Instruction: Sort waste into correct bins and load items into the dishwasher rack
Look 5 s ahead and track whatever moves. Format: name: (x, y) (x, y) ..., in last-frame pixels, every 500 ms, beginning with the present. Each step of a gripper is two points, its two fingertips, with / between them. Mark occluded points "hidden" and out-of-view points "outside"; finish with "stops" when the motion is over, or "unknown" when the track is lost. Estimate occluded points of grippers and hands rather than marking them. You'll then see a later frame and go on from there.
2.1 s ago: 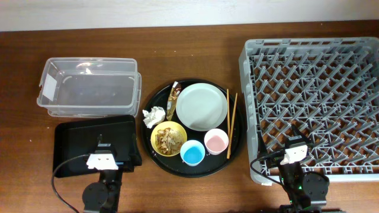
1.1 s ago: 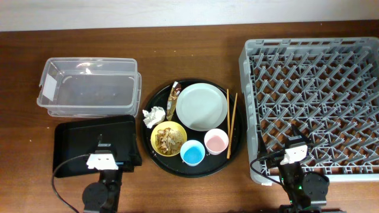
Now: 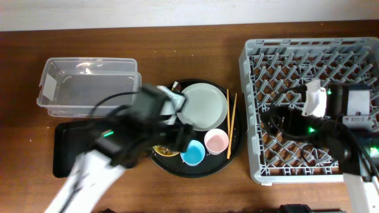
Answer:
pink cup: (216, 141) (216, 128) (215, 114) (219, 110) (227, 111) (272, 122) (317, 132) (326, 148) stops
blue cup: (192, 153) (192, 153) (192, 153) (192, 153) (192, 153) (192, 153) (192, 153) (192, 153) (192, 155) (202, 142) (217, 118)
wooden chopstick: (232, 125) (231, 110) (230, 94) (231, 88) stops
robot's left gripper: (167, 125)/(193, 134) (207, 127)/(211, 129) (214, 135)/(214, 135) (215, 92)/(215, 92) (222, 101)/(222, 101) (224, 95)/(223, 104) (202, 94)/(215, 98) (175, 113)/(199, 115) (173, 151)/(190, 154) (190, 112)/(190, 112) (202, 108)/(202, 108)
robot's right gripper: (263, 117)/(292, 123) (283, 126)/(316, 138) (283, 135)/(316, 146) (249, 133)/(272, 121) (241, 136)/(244, 111) (232, 129)/(237, 114) (331, 122)/(343, 135) (315, 131)/(337, 152) (289, 121)/(317, 131) (272, 123)/(296, 125) (231, 136)/(233, 115)

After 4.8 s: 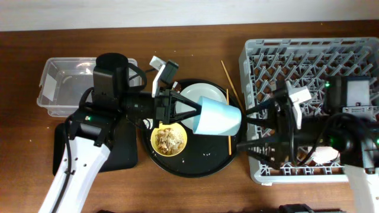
blue cup: (217, 117) (218, 119) (244, 104) (327, 110) (354, 142) (354, 142) (355, 141) hidden hidden hidden (355, 141)
pale grey plate: (201, 106) (201, 106) (201, 106) (201, 106) (201, 106) (201, 106) (211, 104) (257, 90) (304, 77) (328, 70) (317, 75)
wooden chopstick: (229, 122) (229, 122) (229, 122) (229, 122) (229, 122) (229, 122) (228, 122) (224, 122) (220, 122) stops
robot's left gripper: (203, 110)/(203, 110) (207, 111)/(207, 111) (208, 114)/(208, 114) (202, 101)/(211, 112) (201, 103)/(211, 113) (102, 130)/(134, 121) (93, 140)/(127, 129) stops
robot's right gripper: (238, 146)/(239, 118) (222, 135)/(223, 116) (219, 137)/(219, 120) (347, 119)/(357, 136) (353, 124)/(364, 150) (224, 118)/(246, 122) (209, 127)/(219, 133) (228, 115)/(228, 115) (353, 83)/(353, 83) (337, 77)/(352, 77) (213, 125)/(228, 124)

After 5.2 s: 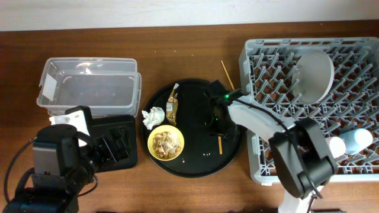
wooden chopstick: (218, 122) (249, 92) (268, 96) (259, 110) stops
wooden chopstick: (233, 88) (233, 88) (233, 88) (233, 88) (233, 88) (231, 82) (227, 68) (217, 69) (217, 63) (235, 48) (257, 107)
robot's right gripper: (215, 134)/(224, 134) (282, 93)/(282, 93) (252, 103)/(264, 103) (224, 86)/(235, 83) (216, 71)/(224, 68) (226, 78)/(226, 78) (214, 61)/(226, 55) (216, 74)/(227, 69) (220, 76)/(220, 76) (258, 69)/(258, 69) (248, 118)/(264, 117)

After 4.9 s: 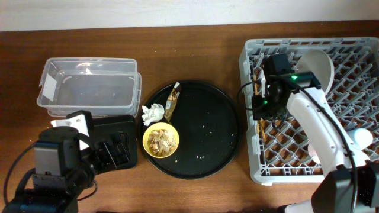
yellow bowl: (160, 140) (160, 140) (160, 140) (160, 140) (161, 139) (161, 141) (130, 141) (116, 131) (118, 135) (176, 103) (243, 90)
food scraps: (161, 143) (161, 143) (161, 143) (161, 143) hidden hidden (114, 149) (111, 150) (111, 150) (111, 148) (111, 146)
robot's left gripper: (93, 146)/(126, 135) (93, 146)/(126, 135) (93, 152)/(127, 141) (106, 138)/(137, 129) (177, 140)/(182, 141) (181, 142)/(182, 143) (140, 127)/(140, 127) (120, 126)/(120, 126) (121, 127)/(121, 127) (165, 108)/(165, 108) (284, 90)/(284, 90)
robot's right gripper: (256, 115)/(270, 115) (277, 164)/(313, 144) (266, 132)/(298, 129) stops

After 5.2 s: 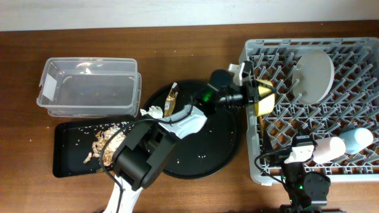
yellow bowl: (264, 98) (255, 96) (256, 99) stops
gold-brown wrapper: (171, 103) (171, 103) hidden (163, 97) (142, 87) (122, 88) (118, 89) stops
crumpled white napkin: (152, 117) hidden (152, 117) (152, 117) (152, 117) hidden hidden (107, 105) stops
robot's left gripper: (271, 92)/(278, 90) (241, 83)/(252, 74) (254, 97)/(254, 97) (165, 108)/(180, 109) (128, 80)/(128, 80) (147, 114)/(162, 116) (135, 80)/(135, 80) (108, 101)/(146, 100) (104, 113)/(143, 127) (117, 132)/(149, 141) (118, 132)/(149, 142)

